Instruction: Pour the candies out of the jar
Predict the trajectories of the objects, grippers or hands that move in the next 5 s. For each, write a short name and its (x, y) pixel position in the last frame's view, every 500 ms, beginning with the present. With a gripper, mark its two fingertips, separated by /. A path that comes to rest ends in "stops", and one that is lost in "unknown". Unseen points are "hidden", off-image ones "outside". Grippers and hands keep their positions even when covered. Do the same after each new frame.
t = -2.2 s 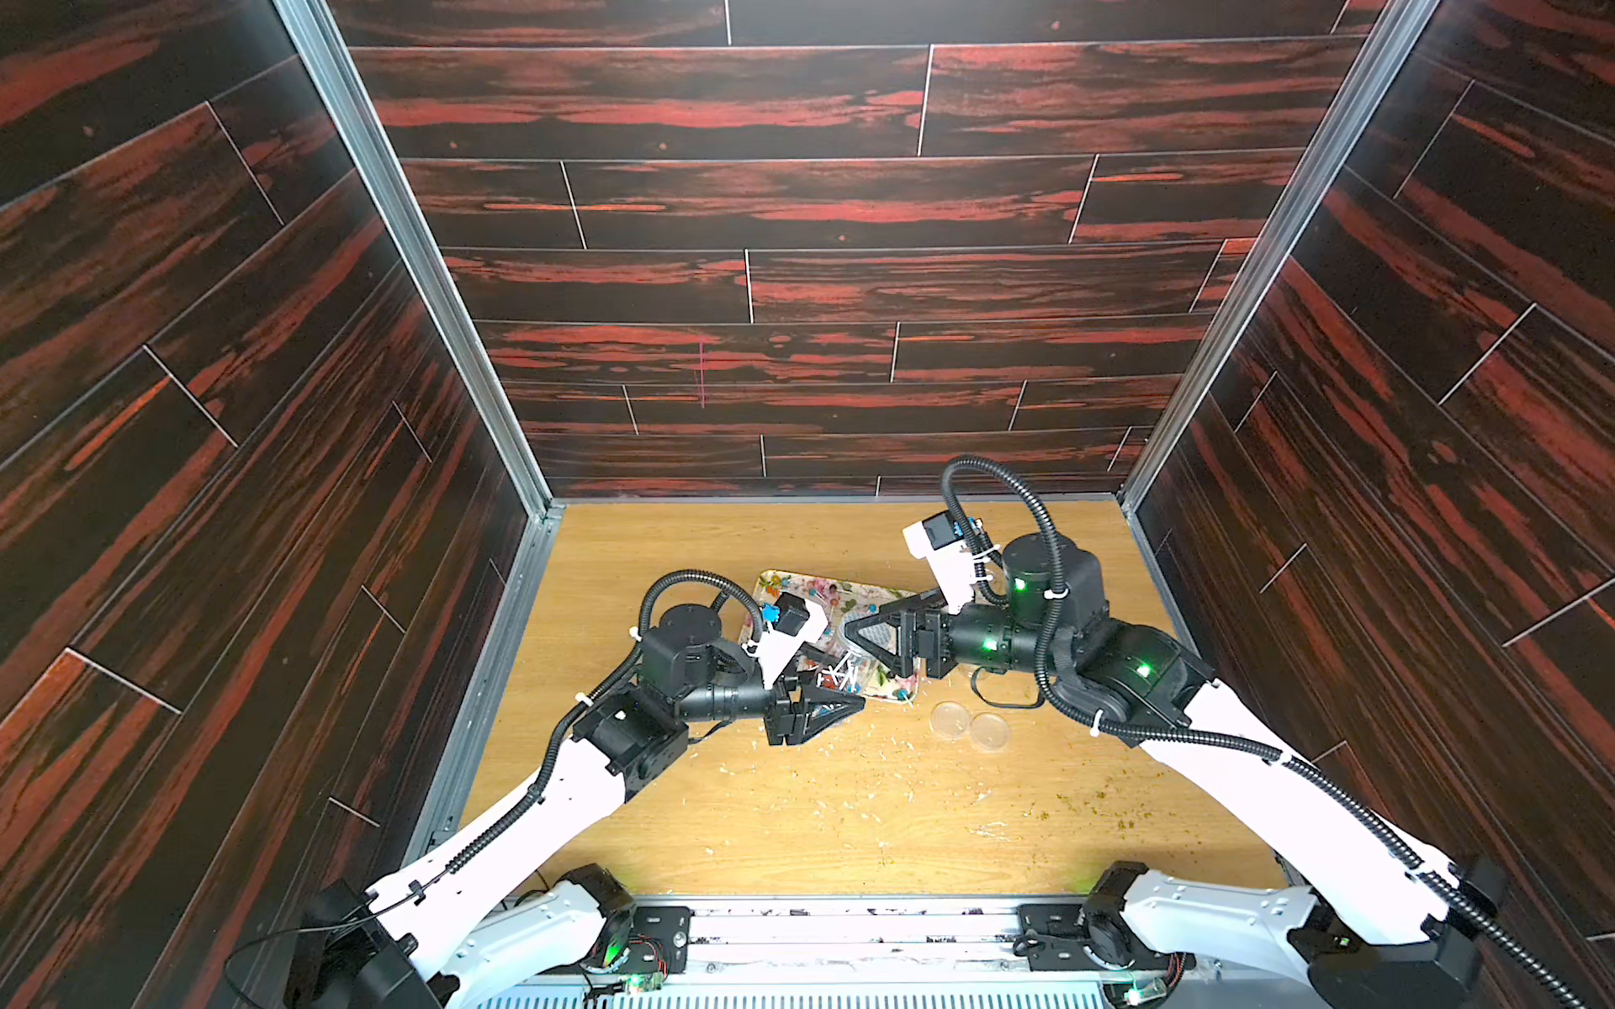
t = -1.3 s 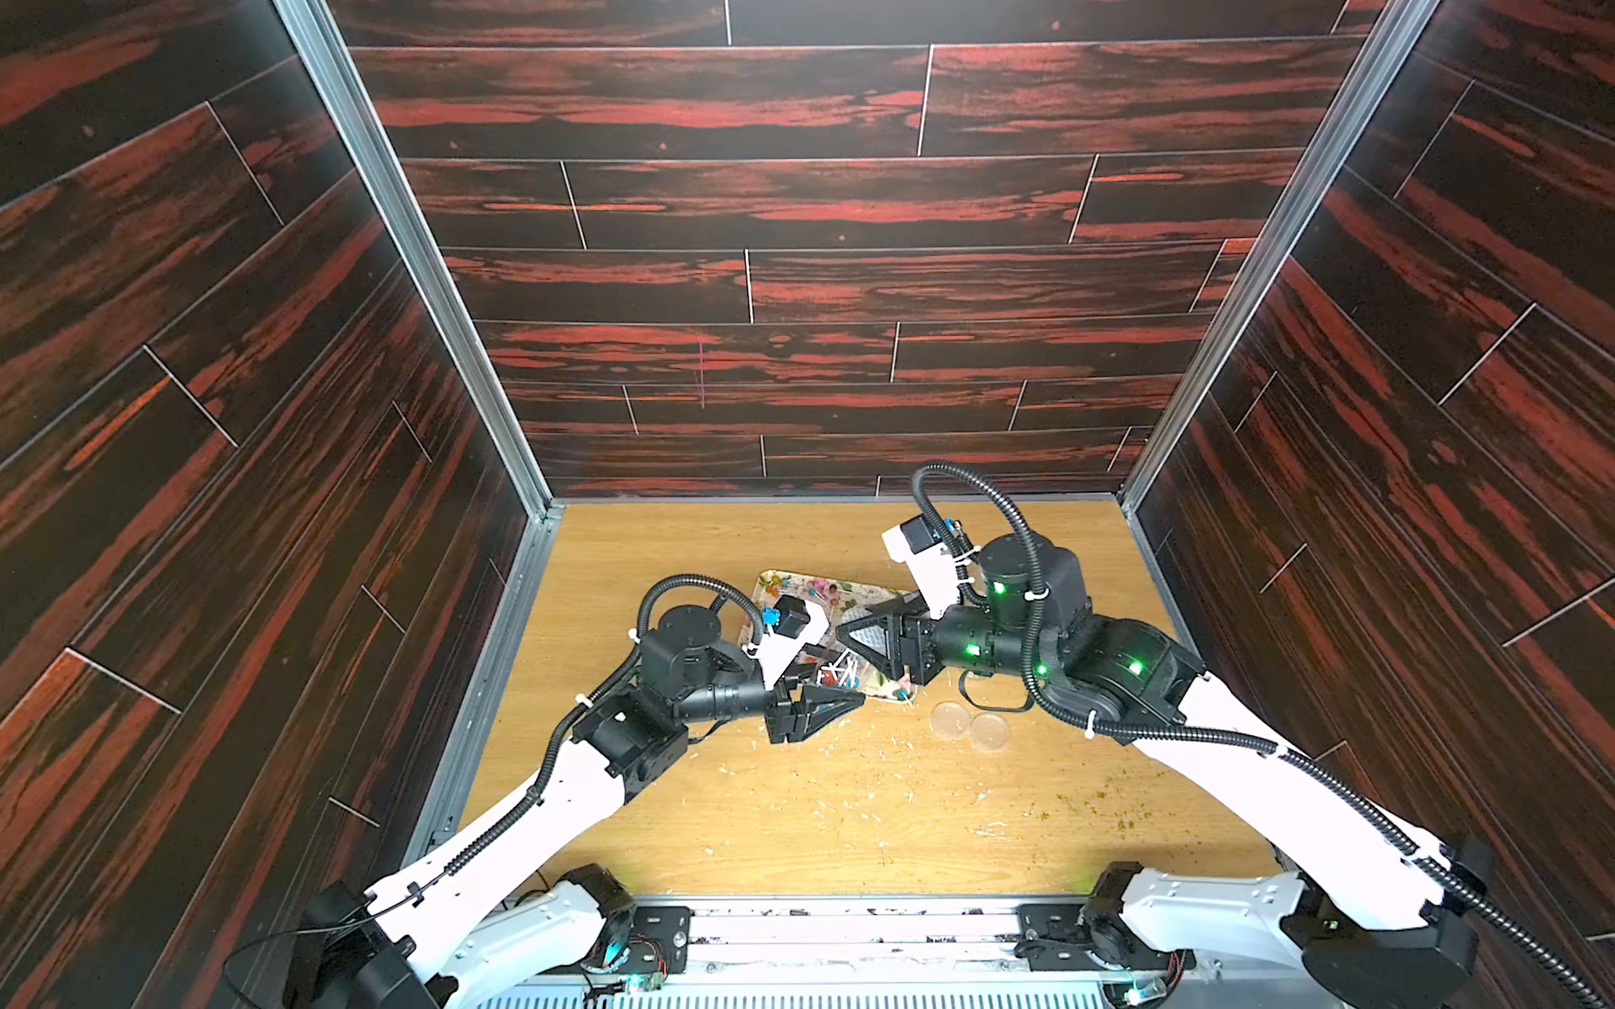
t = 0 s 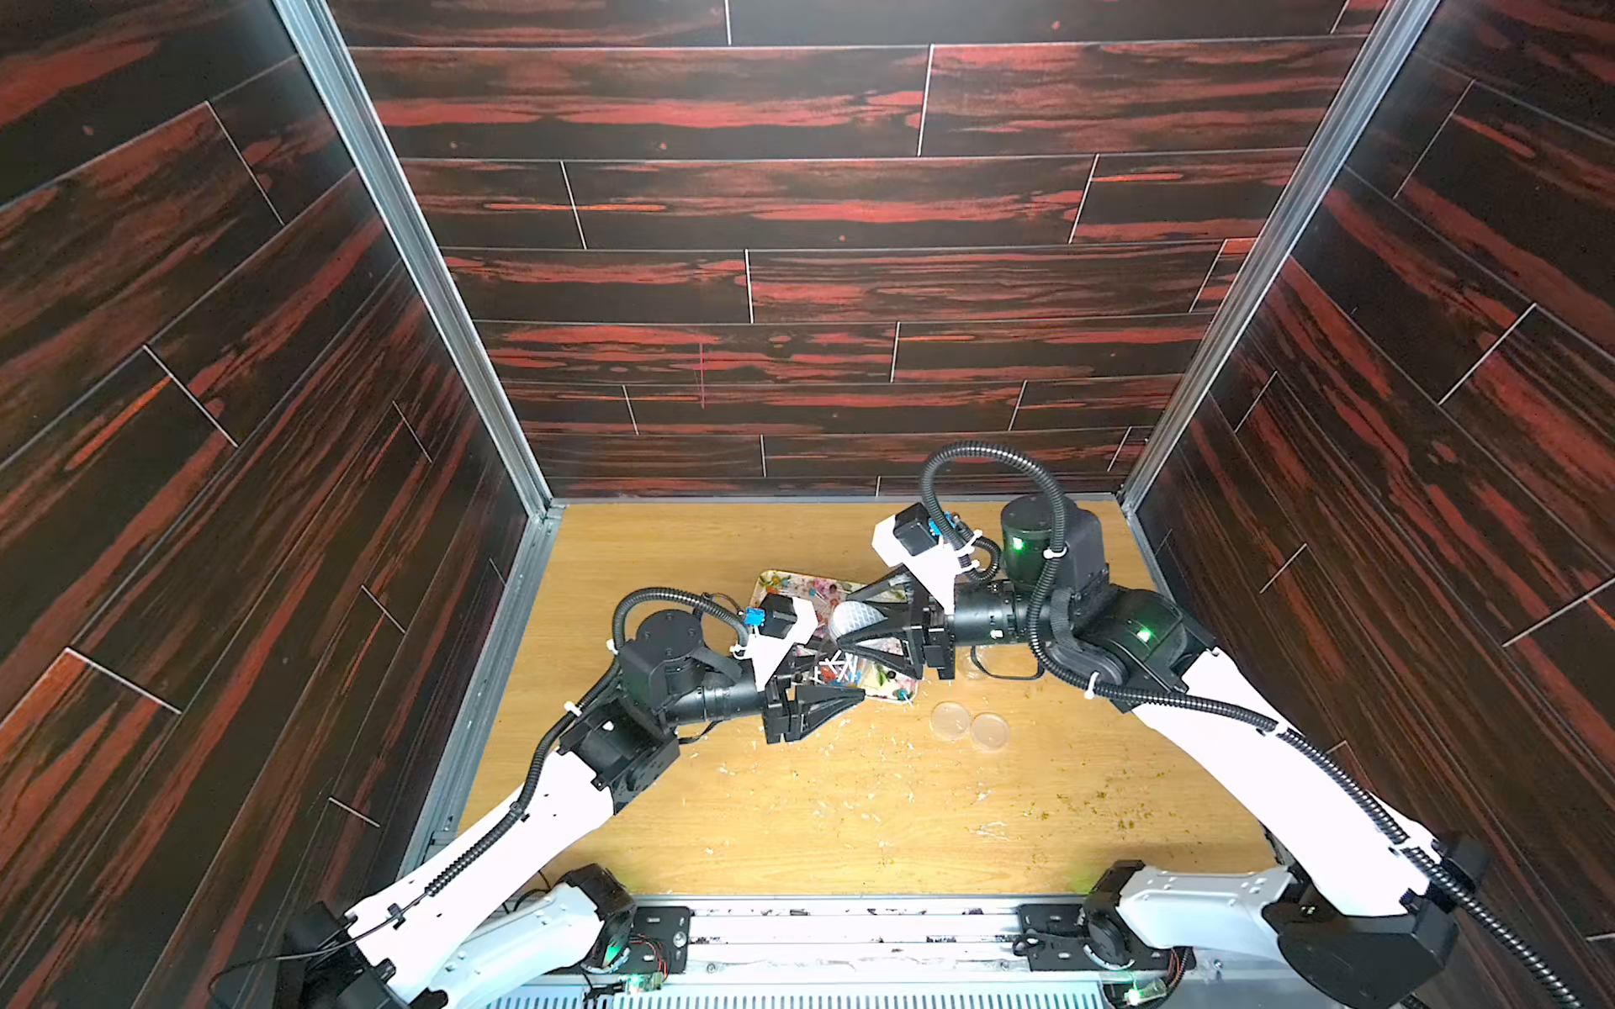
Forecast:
robot's right gripper: (840, 643)/(848, 606) (837, 652)/(848, 603) (838, 620)/(867, 573) (828, 613)/(875, 594) (824, 617)/(864, 604) (824, 619)/(856, 605) (822, 621)/(846, 597) (832, 637)/(843, 602) (835, 642)/(843, 603) (833, 652)/(845, 591) (830, 615)/(871, 577)

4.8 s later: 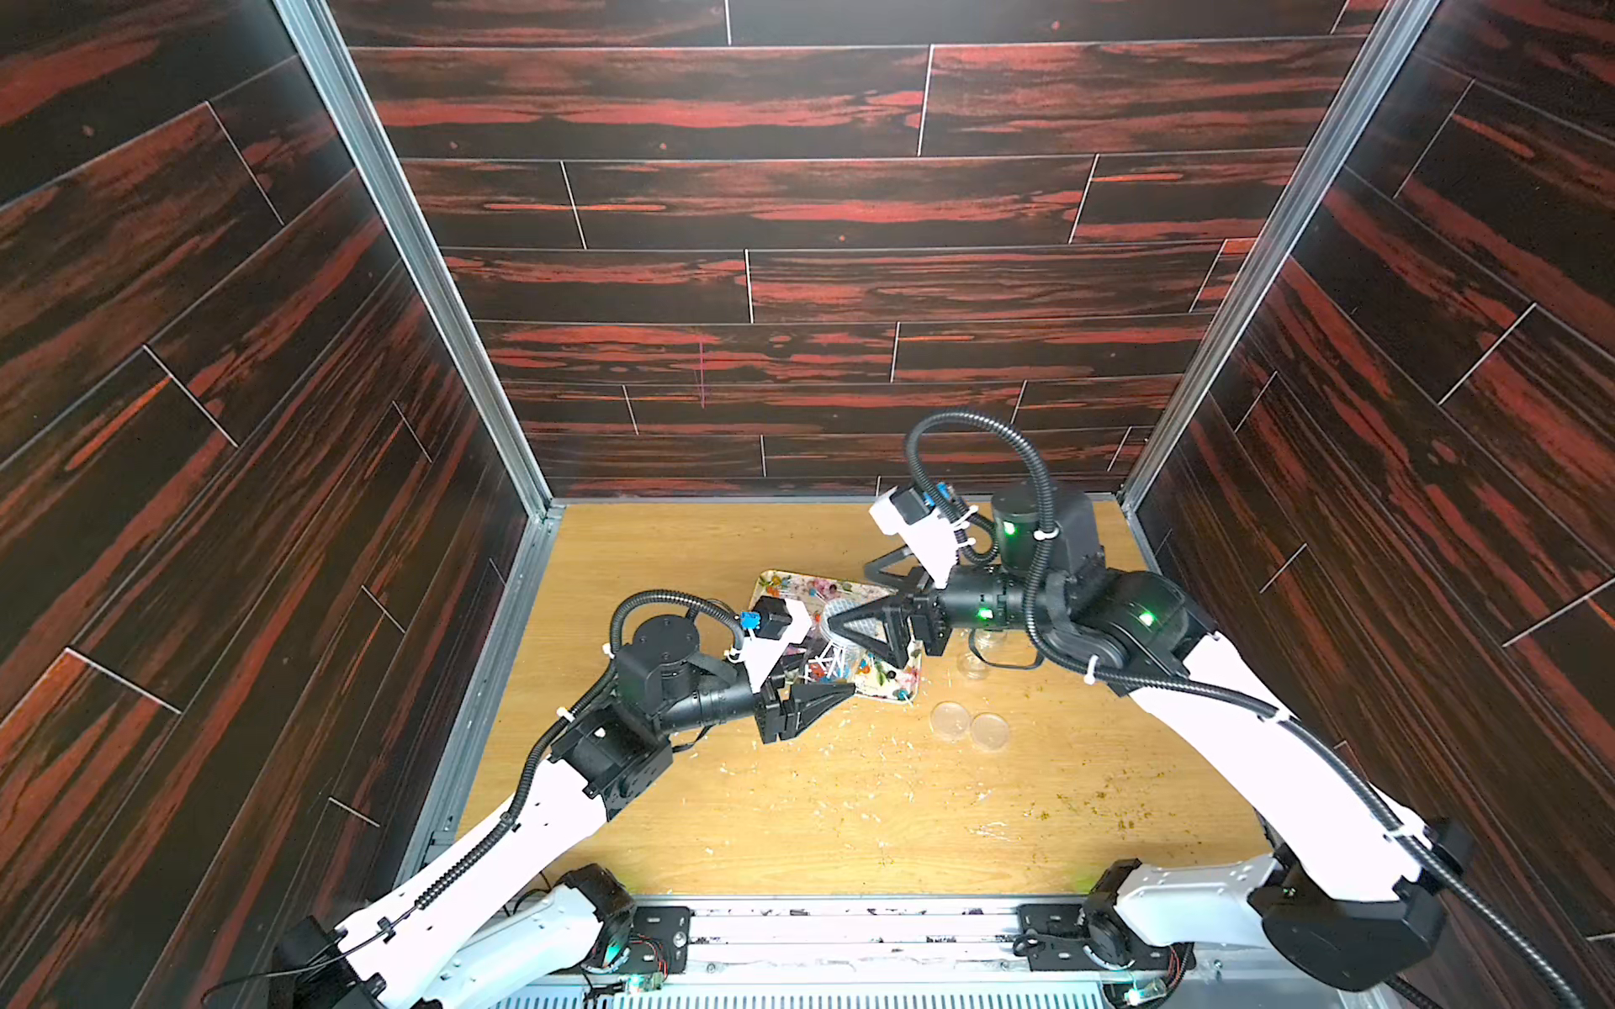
robot's right gripper: (831, 623)/(864, 573) (824, 613)/(874, 593) (822, 613)/(868, 599) (818, 617)/(854, 606) (813, 620)/(845, 600) (824, 629)/(842, 599) (837, 642)/(843, 604) (835, 649)/(845, 592) (831, 615)/(868, 571) (831, 609)/(886, 589) (818, 617)/(867, 602)

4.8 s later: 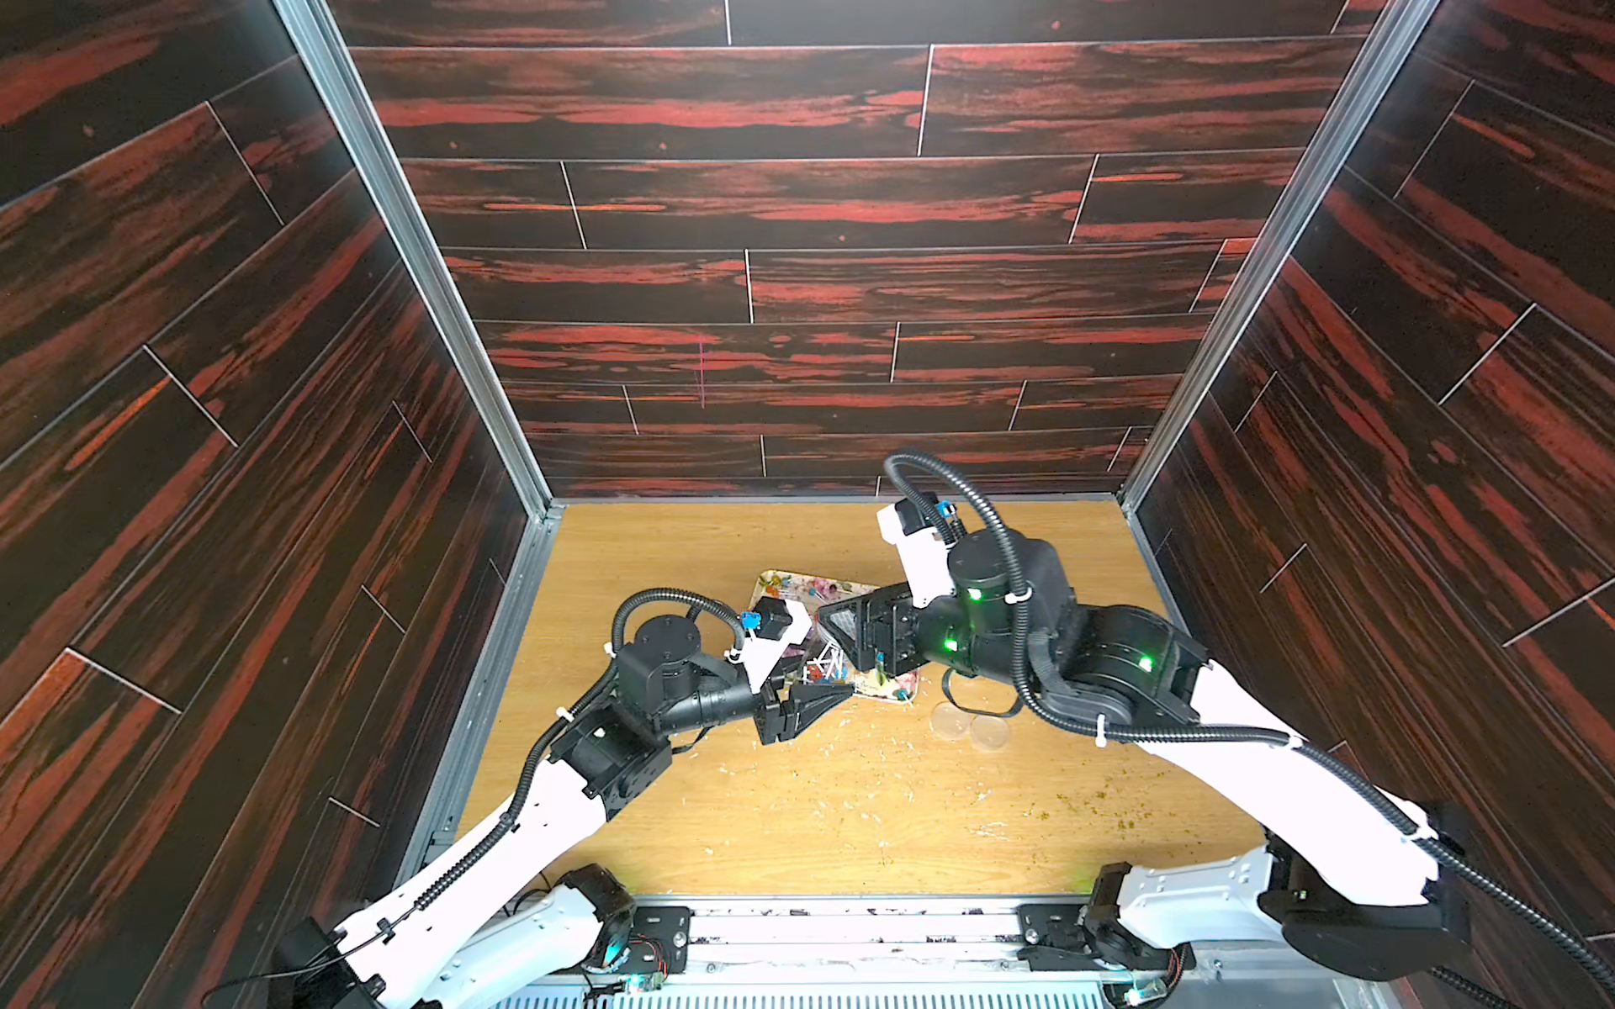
robot's right gripper: (821, 614)/(874, 597) (820, 617)/(856, 605) (816, 618)/(855, 605) (815, 620)/(850, 606) (817, 625)/(841, 597) (835, 638)/(845, 600) (833, 639)/(842, 590) (830, 623)/(857, 563) (843, 591)/(895, 572) (823, 607)/(877, 595) (810, 618)/(861, 608)

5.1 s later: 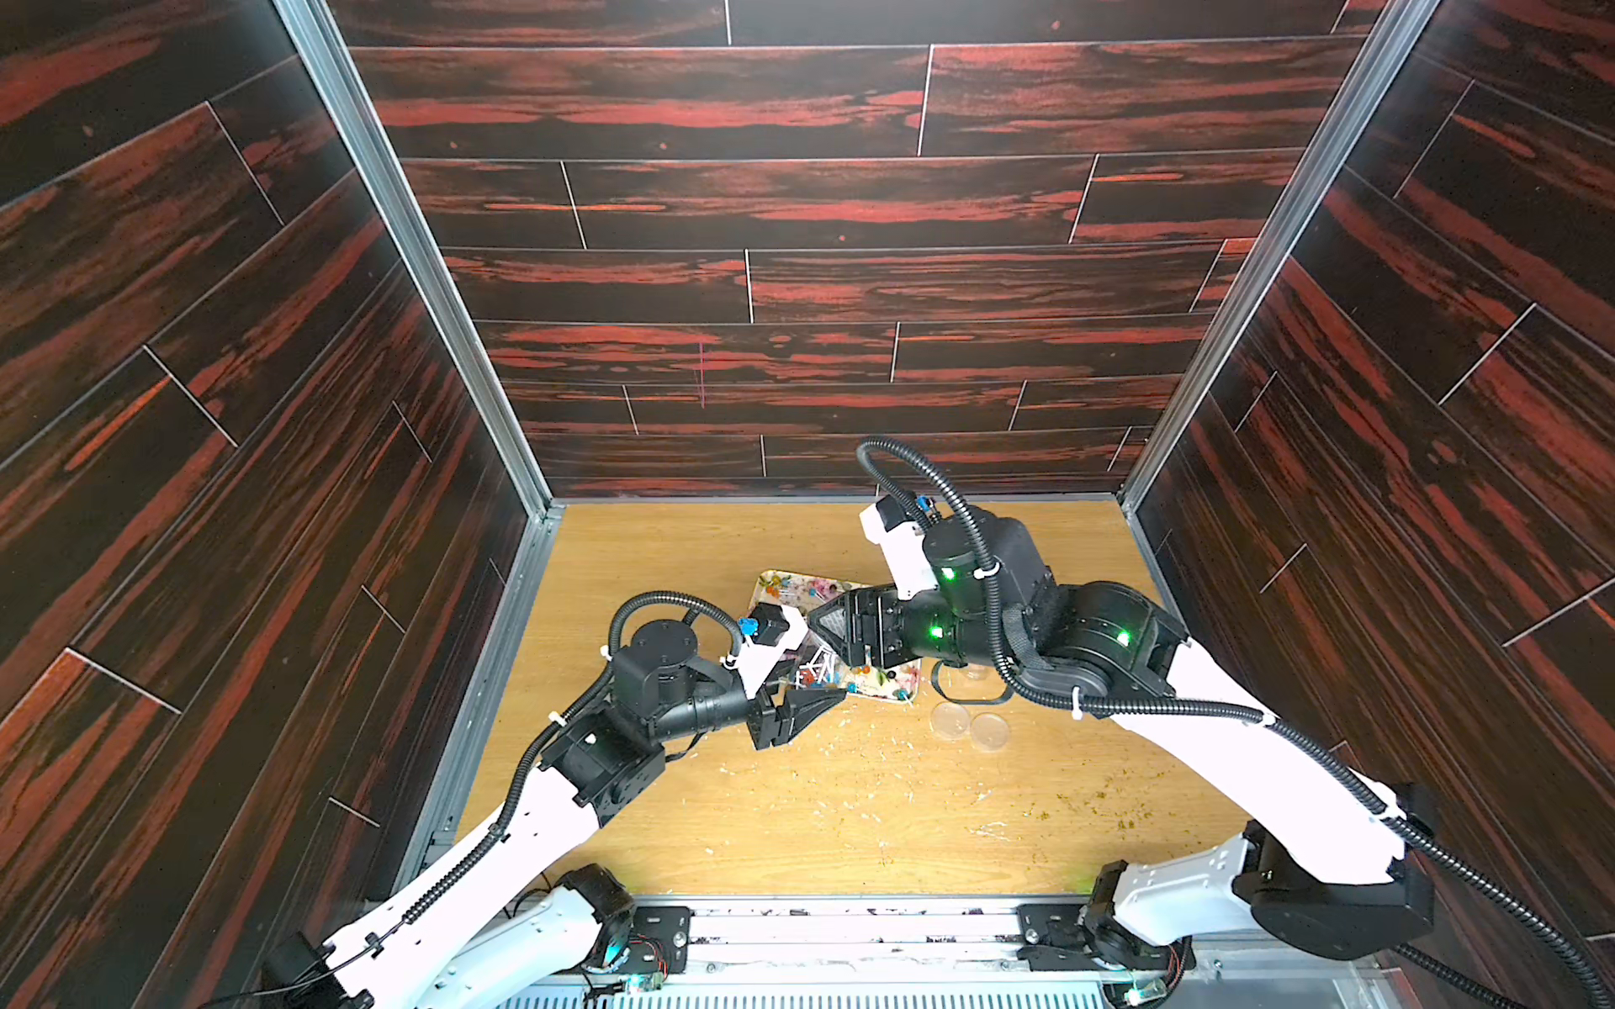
robot's right gripper: (811, 619)/(859, 609) (809, 627)/(852, 617) (807, 627)/(840, 614) (806, 636)/(831, 606) (810, 650)/(824, 609) (811, 657)/(827, 606) (810, 665)/(835, 596) (826, 656)/(860, 581) (830, 618)/(880, 585) (812, 619)/(866, 597) (804, 627)/(851, 607)

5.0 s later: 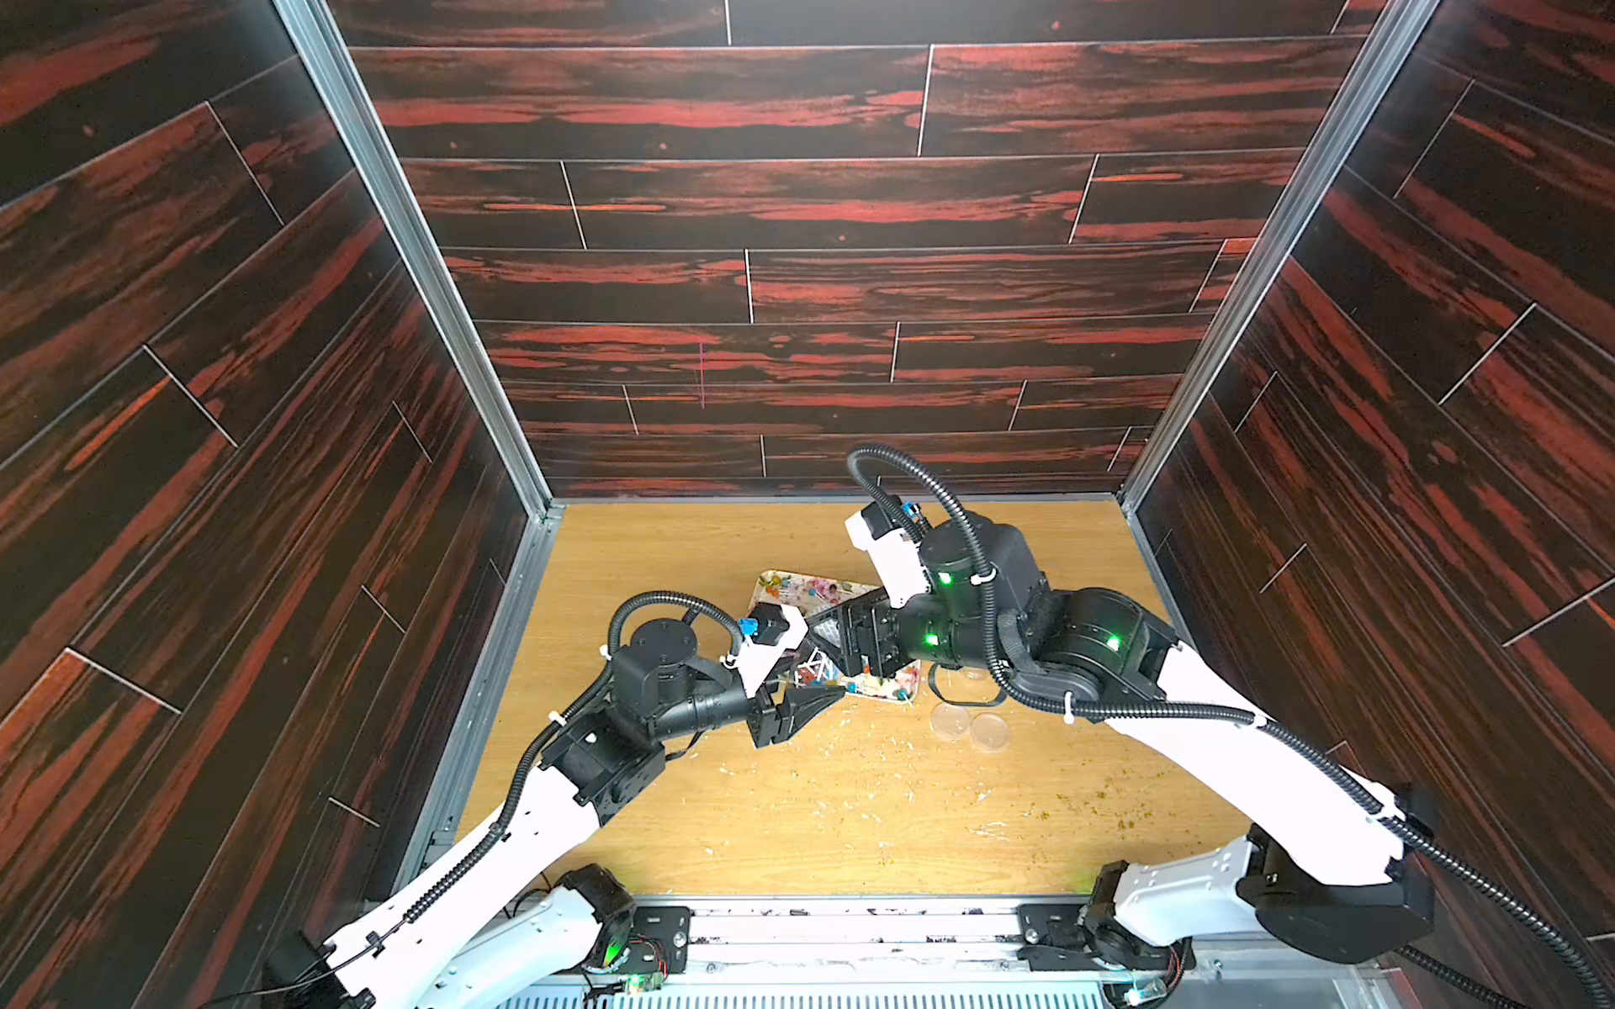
robot's right gripper: (804, 627)/(851, 607) (807, 630)/(840, 612) (809, 631)/(837, 604) (822, 645)/(835, 605) (826, 652)/(833, 607) (826, 659)/(836, 597) (829, 642)/(849, 571) (833, 614)/(881, 586) (816, 617)/(869, 598) (806, 623)/(856, 606) (807, 627)/(844, 613)

